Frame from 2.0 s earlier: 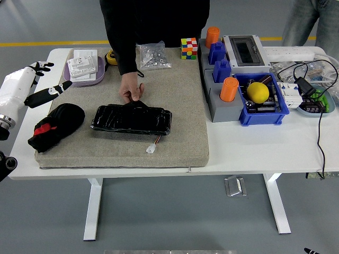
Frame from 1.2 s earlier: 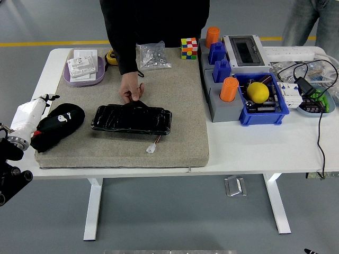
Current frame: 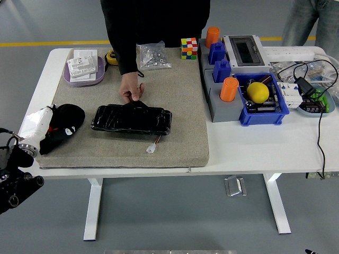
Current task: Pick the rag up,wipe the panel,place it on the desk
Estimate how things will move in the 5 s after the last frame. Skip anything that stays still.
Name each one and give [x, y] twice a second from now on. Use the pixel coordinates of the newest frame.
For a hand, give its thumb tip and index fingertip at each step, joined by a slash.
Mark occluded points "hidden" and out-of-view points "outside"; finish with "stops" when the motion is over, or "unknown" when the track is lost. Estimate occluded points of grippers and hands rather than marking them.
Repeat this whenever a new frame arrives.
black and red rag: [57, 128] [58, 129] [57, 124] [72, 113] [84, 111] [98, 113] [117, 115] [135, 118] [151, 120] [159, 122] [147, 119]
left robot hand: [78, 125]/[63, 108] [72, 123]/[63, 110] [70, 118]/[61, 105] [85, 107]/[76, 93] [97, 106]/[88, 91] [111, 108]/[104, 93] [130, 111]/[124, 94] [147, 115]/[143, 97] [164, 118]/[160, 99] [171, 122]/[168, 102] [159, 117]/[157, 98]
right robot hand: [305, 250]/[317, 253] [306, 250]/[318, 253] [306, 249]/[318, 253] [306, 248]/[318, 253] [307, 249]/[320, 253] [310, 248]/[322, 253] [312, 247]/[324, 253] stops

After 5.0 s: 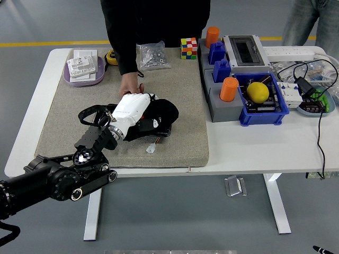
black and red rag: [148, 120] [129, 116] [110, 112] [89, 109] [85, 109] [105, 111] [129, 116] [147, 121] [151, 122] [134, 117] [106, 112]
left robot hand: [160, 117]/[158, 98] [142, 113]/[139, 95] [123, 109]/[119, 92] [101, 105]/[97, 89] [98, 105]/[93, 89] [118, 108]/[115, 92] [141, 114]/[138, 96] [159, 120]/[157, 101] [163, 122]/[162, 103] [146, 115]/[145, 98] [119, 109]/[116, 93]

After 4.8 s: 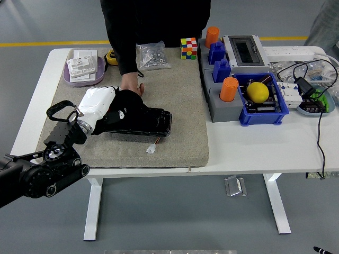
black and red rag: [113, 112] [92, 113] [88, 113] [92, 113] [110, 114] [129, 117] [146, 121] [148, 121] [133, 116] [113, 112] [89, 110]
left robot hand: [126, 108]/[123, 93] [105, 110]/[102, 94] [100, 109]/[97, 94] [105, 109]/[102, 94] [123, 111]/[121, 95] [141, 115]/[140, 98] [157, 120]/[157, 102] [160, 120]/[160, 102] [145, 114]/[144, 97] [126, 108]/[125, 92] [102, 106]/[99, 90]

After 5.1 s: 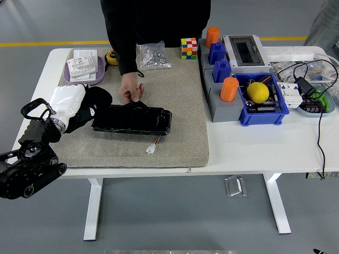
black and red rag: [84, 110] [68, 108] [58, 116] [57, 125] stops
left robot hand: [96, 105]/[93, 89] [81, 104]/[76, 88] [70, 110]/[64, 95] [69, 119]/[63, 103] [77, 119]/[62, 100] [78, 110]/[59, 96] [74, 90]/[54, 78] [63, 69]/[42, 57] [59, 55]/[40, 42] [51, 47]/[36, 33] [46, 36]/[29, 16]
right robot hand: [314, 250]/[326, 253] [313, 250]/[325, 253] [313, 249]/[325, 253] [313, 249]/[325, 253] [313, 249]/[325, 253] [313, 250]/[325, 253] [313, 250]/[325, 253] [311, 248]/[321, 253] [310, 246]/[318, 253] [310, 241]/[316, 253] [308, 238]/[313, 253]
human hand: [136, 101]/[129, 103] [136, 101]/[129, 103] [136, 101]/[129, 103] [134, 100]/[127, 102] [132, 99]/[125, 102] [125, 99]/[120, 100] stops

